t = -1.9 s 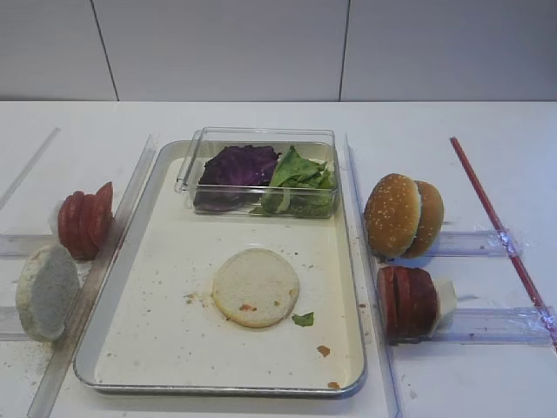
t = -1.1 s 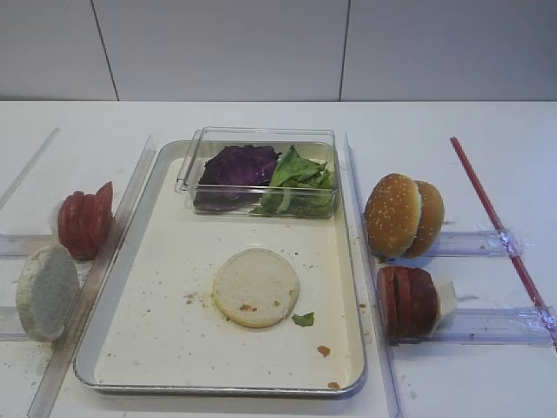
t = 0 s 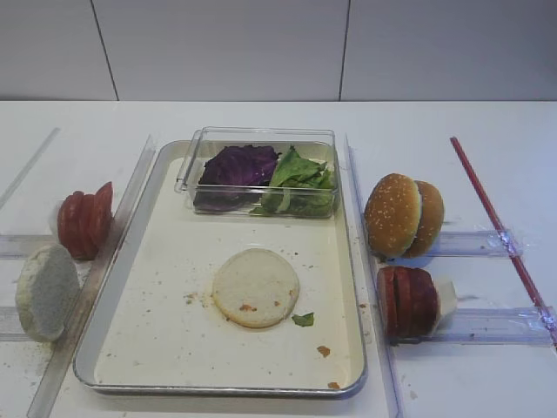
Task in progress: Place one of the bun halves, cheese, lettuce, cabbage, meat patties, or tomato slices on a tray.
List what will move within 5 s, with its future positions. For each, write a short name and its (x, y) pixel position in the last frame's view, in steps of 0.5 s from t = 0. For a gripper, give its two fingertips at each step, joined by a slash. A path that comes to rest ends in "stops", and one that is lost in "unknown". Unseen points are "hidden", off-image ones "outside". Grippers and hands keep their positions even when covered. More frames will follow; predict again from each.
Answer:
green lettuce leaf: (298, 179) (298, 179) (298, 179) (298, 179) (298, 179) (298, 179) (298, 179) (298, 180) (297, 178) (296, 166) (295, 154)
black robot gripper: outside outside (493, 35)/(542, 42) (376, 75)/(420, 78) (305, 124)/(352, 124) (279, 155)/(330, 155) (277, 164)/(327, 165) (274, 183)/(321, 185) (272, 197)/(314, 199) (277, 185)/(305, 187) (281, 173)/(296, 174)

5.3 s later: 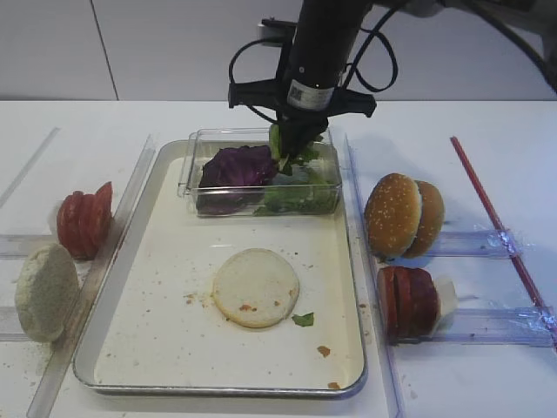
green lettuce leaf: (294, 146) (300, 127) (288, 161) (271, 209) (263, 249) (257, 276) stops
black robot gripper: (284, 165)/(290, 166) (289, 143)/(296, 144) (277, 178)/(286, 178) (261, 226)/(270, 227) (255, 265)/(264, 265) (249, 291)/(260, 290) (233, 284)/(266, 278) (212, 267)/(274, 256) (216, 239)/(280, 230) (271, 185)/(337, 180) (382, 146)/(451, 149)

